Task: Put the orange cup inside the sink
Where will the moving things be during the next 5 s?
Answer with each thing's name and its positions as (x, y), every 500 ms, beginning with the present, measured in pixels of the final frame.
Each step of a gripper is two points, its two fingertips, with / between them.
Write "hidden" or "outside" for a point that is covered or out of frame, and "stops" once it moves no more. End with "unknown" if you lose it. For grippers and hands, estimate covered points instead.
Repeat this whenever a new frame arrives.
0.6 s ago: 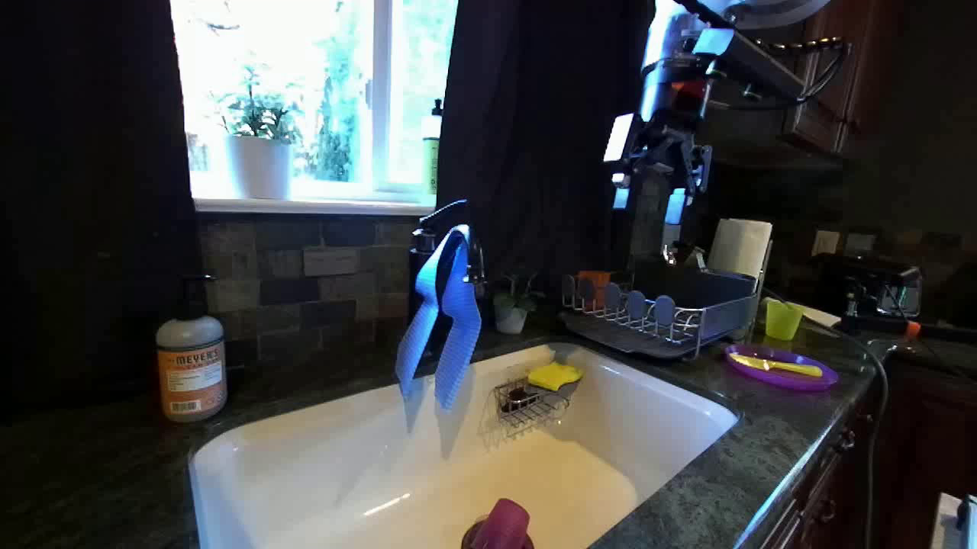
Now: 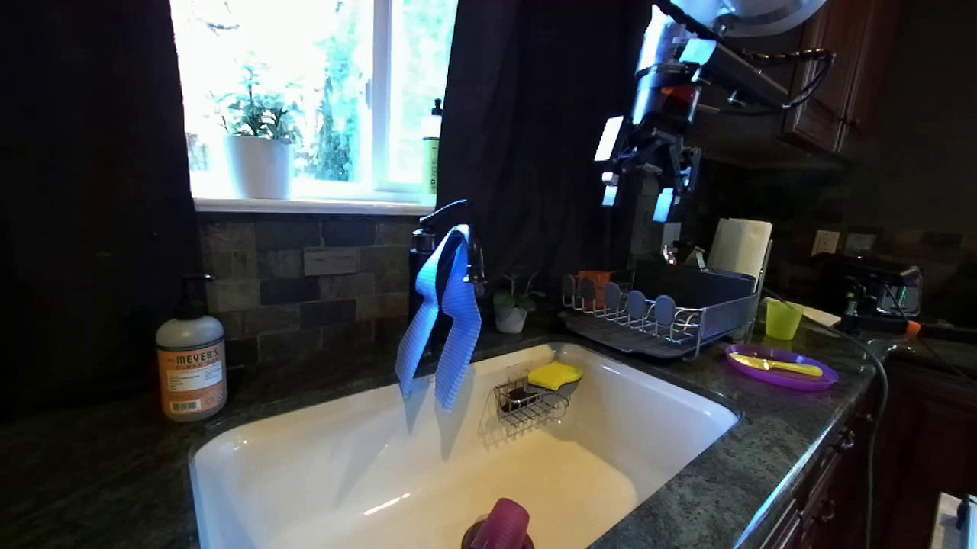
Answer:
gripper: (659, 223)/(613, 211) (653, 220)/(607, 207) (689, 225)/(646, 214) (687, 227)/(647, 215) (692, 234)/(665, 220) (671, 241)/(648, 234) (647, 239)/(629, 236) (618, 260)/(605, 261) (604, 269)/(593, 272) (599, 275)/(592, 278) (588, 280)/(585, 281)

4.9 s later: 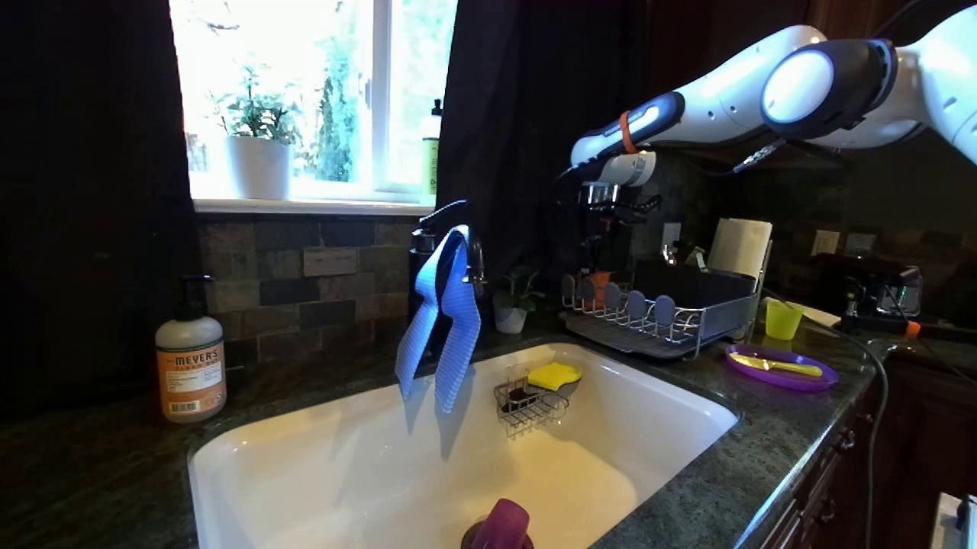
orange cup: (592, 290) (617, 277) (643, 263) (653, 261) (636, 281) (624, 299) (635, 308) (630, 318) (614, 351) (608, 378) (593, 409)
gripper: (591, 281)/(587, 283) (587, 271)/(587, 271) (613, 247)/(612, 247) (667, 243)/(668, 242) (644, 252)/(644, 251) (621, 294)/(620, 295) (636, 301)/(636, 302) (628, 300)/(628, 301) (613, 340)/(612, 341) (603, 377)/(602, 378) (584, 390)/(583, 391)

